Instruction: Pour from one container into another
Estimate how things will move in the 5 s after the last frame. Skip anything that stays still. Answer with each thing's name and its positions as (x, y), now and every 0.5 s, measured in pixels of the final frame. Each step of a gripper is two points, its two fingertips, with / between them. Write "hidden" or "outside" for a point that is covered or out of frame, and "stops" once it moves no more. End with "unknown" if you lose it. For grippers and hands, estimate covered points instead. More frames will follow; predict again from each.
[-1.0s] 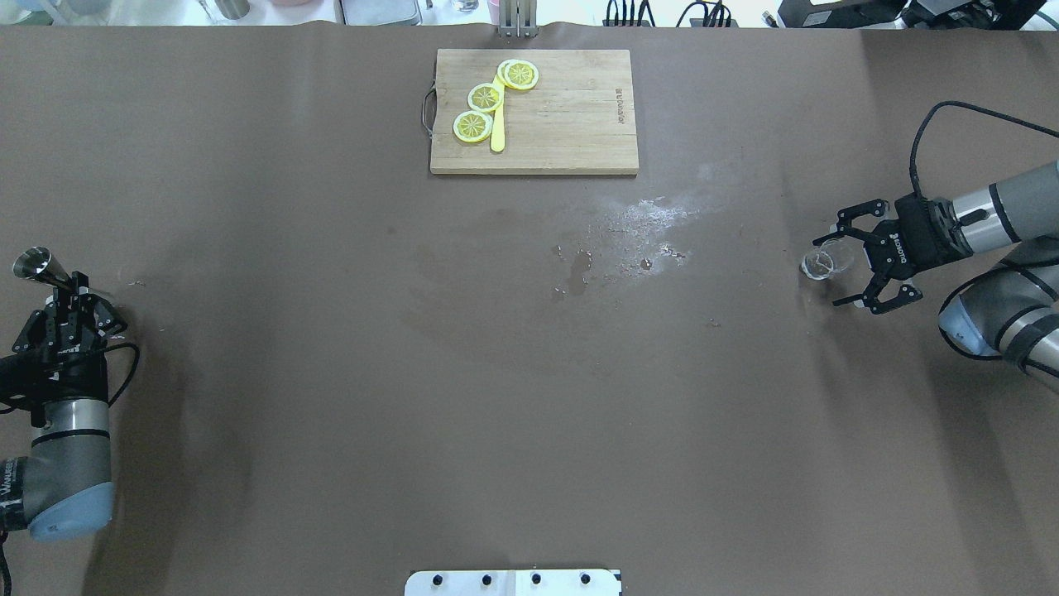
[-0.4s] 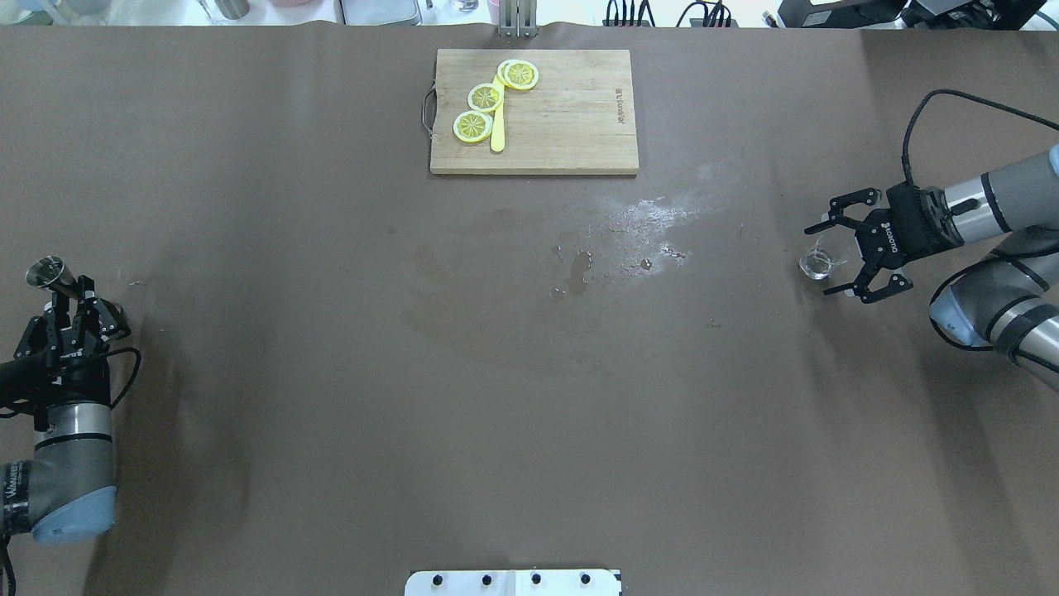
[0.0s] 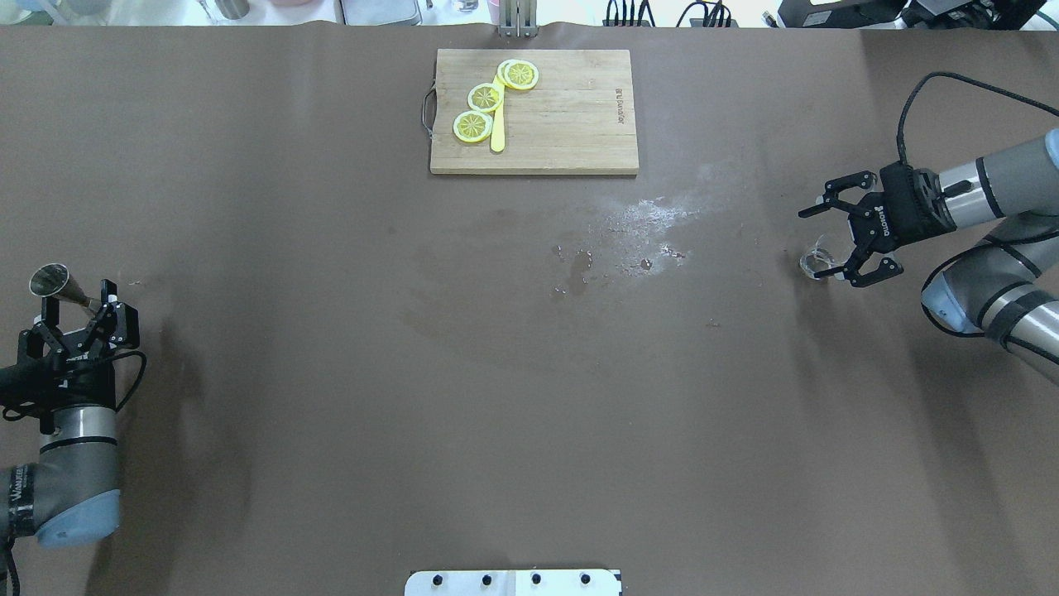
robot's left gripper: (56, 293)/(104, 280) (49, 297)/(114, 281) (22, 294)/(92, 281) outside/(68, 273) (61, 286)/(142, 275) (124, 285)/(207, 277) (148, 288)/(230, 285) (198, 274)/(273, 279) (201, 215)/(268, 216) (32, 151)/(104, 172) outside
robot's right gripper: (814, 275)/(800, 219) (776, 231)/(772, 176) (729, 159)/(745, 112) (739, 70)/(777, 39) (810, 31)/(865, 13) (907, 77)/(972, 68) (972, 118)/(1037, 119) outside outside outside outside

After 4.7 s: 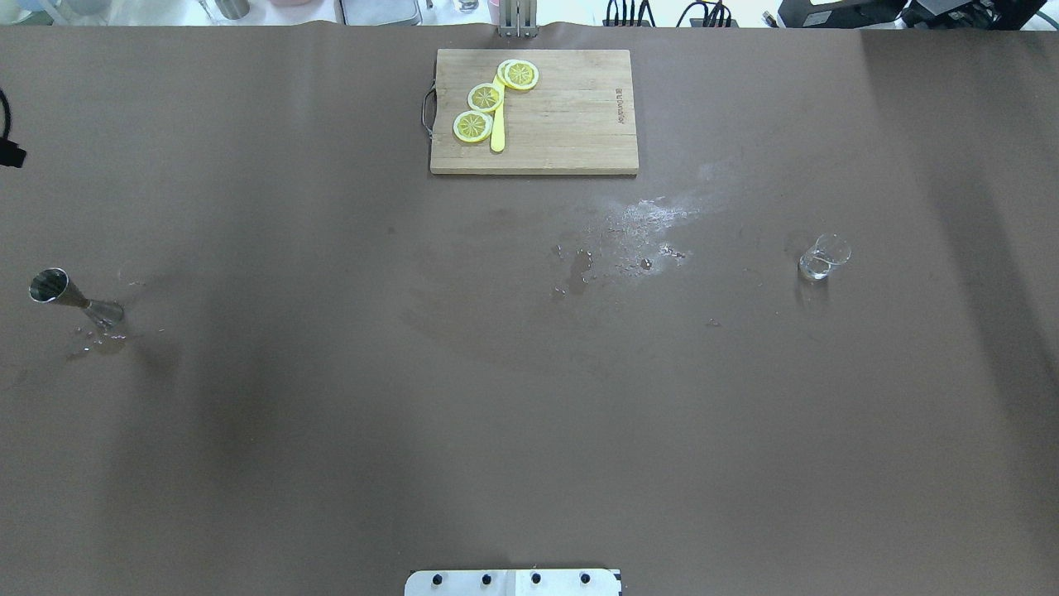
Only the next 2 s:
robot's left gripper: outside/(13, 161) outside outside outside outside

